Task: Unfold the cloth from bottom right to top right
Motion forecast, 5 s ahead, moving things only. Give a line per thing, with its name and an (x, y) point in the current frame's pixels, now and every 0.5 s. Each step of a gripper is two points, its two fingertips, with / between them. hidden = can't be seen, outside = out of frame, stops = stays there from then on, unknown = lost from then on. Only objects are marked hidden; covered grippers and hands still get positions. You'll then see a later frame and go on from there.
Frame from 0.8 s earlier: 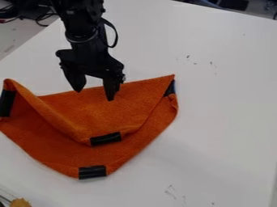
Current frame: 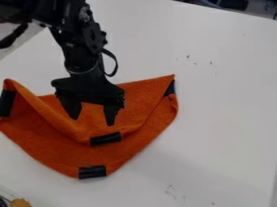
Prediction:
black robot gripper: (75, 120)/(110, 126) (80, 125)/(114, 129) (77, 138)/(110, 138) (82, 144)/(101, 143) (88, 144)/(95, 144) (89, 138)/(93, 137) (94, 105)/(98, 105) (96, 70)/(100, 71) (87, 80)/(97, 81) (82, 105)/(102, 105) (77, 130)/(106, 128)

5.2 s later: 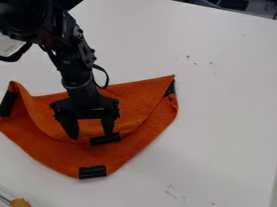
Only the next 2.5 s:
black robot gripper: (75, 140)/(108, 138) (81, 142)/(102, 141) (88, 145)/(97, 144) (91, 123)/(95, 123) (93, 85)/(97, 85) (94, 54)/(98, 55)

